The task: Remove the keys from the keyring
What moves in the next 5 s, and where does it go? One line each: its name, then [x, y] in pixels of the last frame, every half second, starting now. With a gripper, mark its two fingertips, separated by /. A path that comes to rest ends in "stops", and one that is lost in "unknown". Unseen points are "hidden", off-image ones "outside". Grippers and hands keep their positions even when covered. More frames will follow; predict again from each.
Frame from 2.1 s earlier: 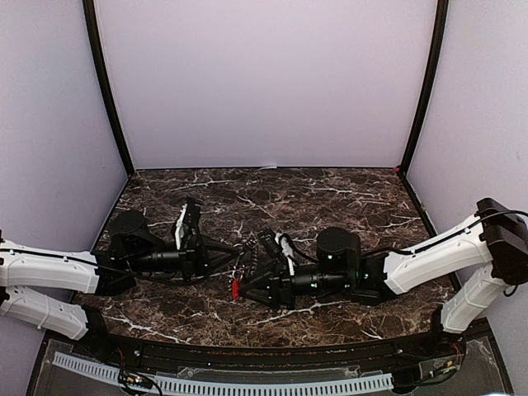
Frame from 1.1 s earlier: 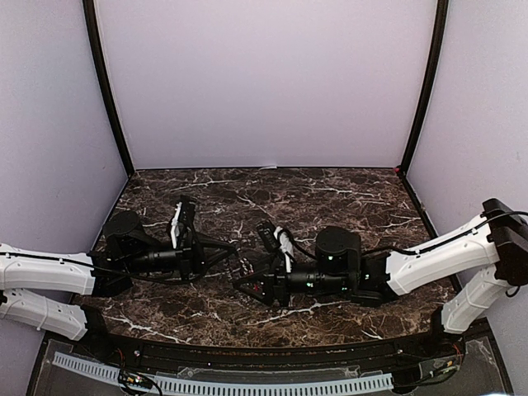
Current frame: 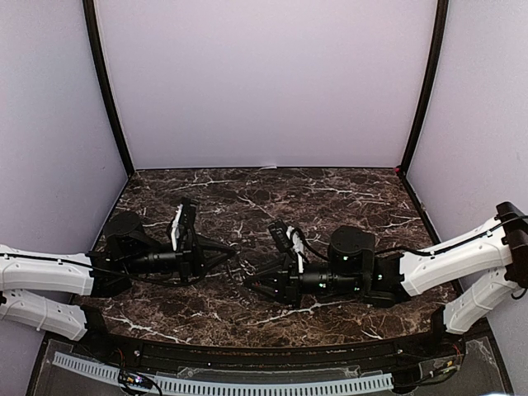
metal disc with small keyrings: [239, 277] [243, 293] [251, 299] [251, 299] [251, 299] [251, 299] [254, 300] [255, 302] [258, 305] stops
red key tag: [256, 285] [261, 292] [260, 307] [261, 307] [261, 306] [262, 305] [263, 303] [263, 300] [264, 294] stops
robot's left gripper: [233, 249]/[233, 249] [230, 266]/[230, 267] [232, 281]/[232, 284] [232, 271]/[233, 284] [246, 288]/[248, 298] [246, 287]/[248, 302] [244, 293]/[246, 308] [250, 293]/[252, 308] [250, 287]/[253, 302] [251, 286]/[254, 296] [254, 289]/[255, 294]
robot's right gripper: [245, 283]/[248, 278] [252, 288]/[254, 283] [251, 308]/[253, 303] [251, 309]/[253, 304] [251, 307]/[253, 302] [251, 306]/[254, 301] [253, 303]/[255, 297] [253, 301]/[256, 296] [253, 294]/[256, 290] stops

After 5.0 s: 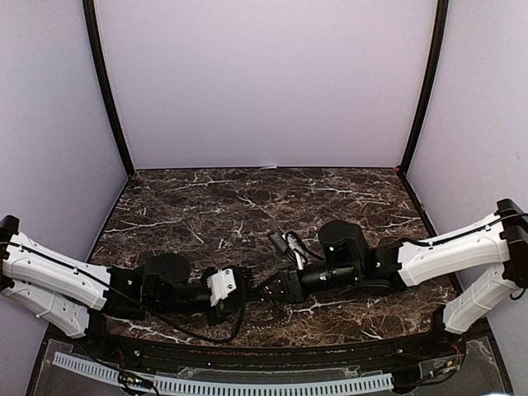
metal disc with small keyrings: [262, 307] [257, 304] [255, 308] [251, 288] [250, 293] [248, 295] [247, 297] [248, 309] [253, 327] [255, 334] [262, 339]
red key tag: [267, 291] [262, 303] [260, 304] [261, 273] [259, 276] hidden hidden hidden [264, 303] [264, 304] [269, 305]
robot's left gripper: [254, 290]/[255, 293] [250, 291]/[250, 293] [249, 297]/[249, 298] [247, 264]/[247, 265] [247, 270]/[247, 270] [246, 271]/[246, 272] [244, 274]/[244, 275] [246, 286]/[246, 287] [248, 293]/[250, 307] [255, 292]/[258, 310] [259, 304]/[259, 306]
robot's right gripper: [255, 292]/[258, 290] [263, 288]/[268, 278] [268, 289]/[269, 275] [256, 290]/[269, 269] [255, 277]/[268, 258] [251, 284]/[261, 267] [258, 274]/[259, 273] [259, 290]/[259, 289] [263, 304]/[263, 304] [262, 305]/[262, 305] [264, 310]/[267, 303]

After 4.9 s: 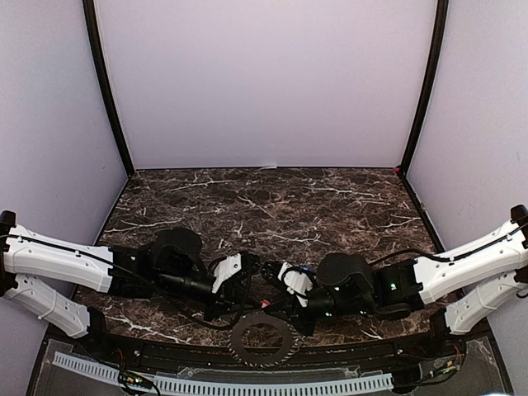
metal disc with small keyrings: [264, 338] [251, 340] [251, 339] [250, 337] [252, 336] [254, 335] [256, 335] [258, 329] [260, 326] [255, 327] [251, 327]
red key tag: [268, 304] [271, 310] [268, 310] [266, 306] [266, 302] [267, 300] [267, 300] [272, 295] stops
robot's left gripper: [259, 303]/[259, 305] [259, 306]/[259, 307] [257, 307]/[257, 307] [247, 288]/[250, 307] [243, 291]/[247, 304] [253, 303]/[254, 313] [255, 309]/[256, 311] [255, 306]/[255, 306] [253, 304]/[253, 304] [247, 301]/[247, 304] [249, 290]/[252, 301]
robot's right gripper: [265, 308]/[267, 304] [268, 313]/[273, 301] [263, 313]/[265, 308] [264, 309]/[264, 309] [266, 303]/[266, 302] [266, 302]/[267, 301] [266, 302]/[266, 301] [271, 294]/[271, 294] stops

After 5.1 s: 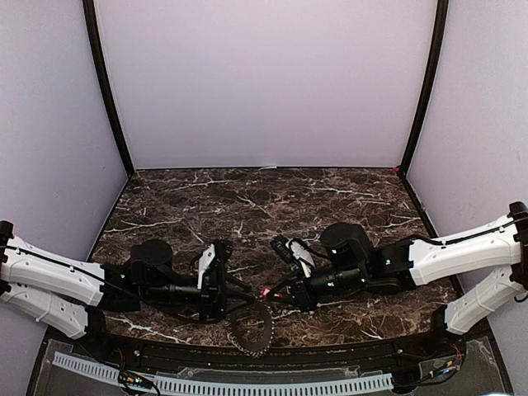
metal disc with small keyrings: [251, 327] [253, 326] [254, 326] [254, 325] [258, 323] [260, 315] [255, 310] [249, 308] [253, 311] stops
robot's left gripper: [251, 289]/[253, 300] [257, 296]/[260, 307] [257, 294]/[260, 304] [259, 296]/[261, 300] [260, 295]/[260, 295] [254, 292]/[255, 292] [251, 285]/[252, 285] [252, 284]/[252, 285] [255, 293]/[255, 296] [248, 287]/[251, 299] [257, 277]/[264, 288]

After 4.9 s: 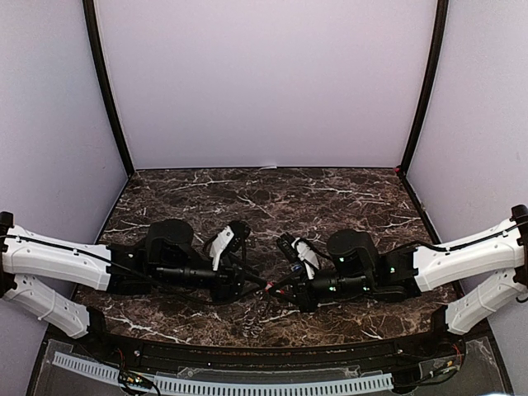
metal disc with small keyrings: [256, 312] [256, 312] [259, 302] [260, 297] [252, 292] [256, 287] [230, 261] [206, 257] [190, 257] [185, 259] [197, 255]
red key tag: [273, 289] [273, 289] [276, 287] [276, 286] [260, 298] [265, 301] [316, 249] [329, 249] [327, 258] stops
robot's left gripper: [259, 274]/[265, 285] [254, 286]/[259, 295] [257, 287]/[257, 287] [254, 279]/[254, 280] [251, 272]/[252, 273] [253, 254]/[253, 254] [222, 235]/[223, 235] [189, 224]/[190, 224] [178, 234]/[178, 234] [180, 239]/[181, 239] [206, 230]/[208, 230]
robot's right gripper: [270, 291]/[271, 290] [270, 291]/[271, 290] [273, 288]/[274, 288] [274, 288]/[274, 287] [258, 302]/[258, 302] [259, 304]/[259, 304] [313, 250]/[314, 250] [332, 255]/[332, 255] [323, 250]/[341, 249] [327, 247]/[345, 247] [329, 236]/[347, 237]

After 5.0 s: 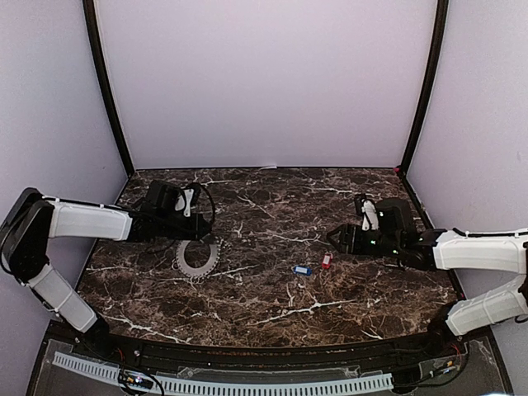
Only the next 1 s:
robot's left gripper: [208, 229]/[210, 229] [213, 218]/[230, 220] [103, 202]/[119, 192]
robot's right gripper: [329, 235]/[347, 237] [325, 222]/[349, 225] [389, 187]/[412, 197]

